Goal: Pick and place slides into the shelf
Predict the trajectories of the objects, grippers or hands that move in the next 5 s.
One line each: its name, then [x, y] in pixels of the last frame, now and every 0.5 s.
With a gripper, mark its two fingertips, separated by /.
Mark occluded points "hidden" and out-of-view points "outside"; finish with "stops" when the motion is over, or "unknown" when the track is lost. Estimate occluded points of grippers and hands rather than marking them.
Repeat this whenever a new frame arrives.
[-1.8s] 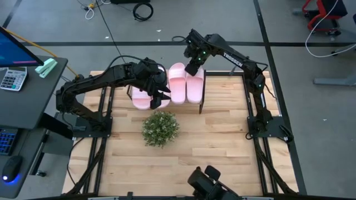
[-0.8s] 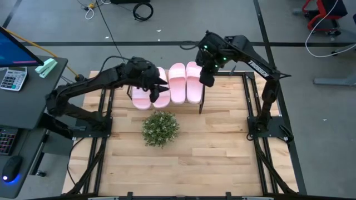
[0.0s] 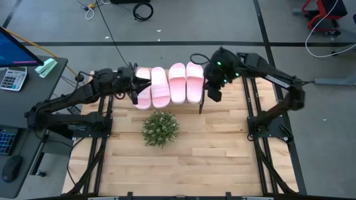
robot's left gripper: [151, 80]/[152, 83] [144, 89]/[144, 90] [133, 96]/[133, 96] [130, 99]/[130, 99] [125, 99]/[125, 99] [126, 100]/[126, 100] [132, 104]/[132, 104] [134, 107]/[134, 107] [136, 112]/[136, 113] stops
robot's right gripper: [202, 88]/[203, 87] [204, 103]/[204, 102] [199, 103]/[199, 103] [199, 103]/[199, 102] [199, 103]/[199, 102] [199, 103]/[199, 102] [199, 103]/[199, 102] [200, 103]/[200, 103] [203, 109]/[203, 109] [218, 108]/[218, 108] [221, 110]/[221, 110]

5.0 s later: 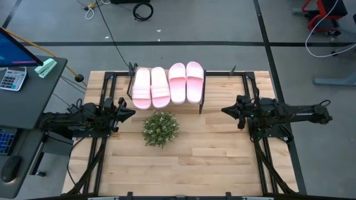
robot's right gripper: [221, 110]/[221, 110] [222, 111]/[222, 111] [224, 112]/[224, 112] [222, 114]/[222, 114] [221, 118]/[221, 118] stops

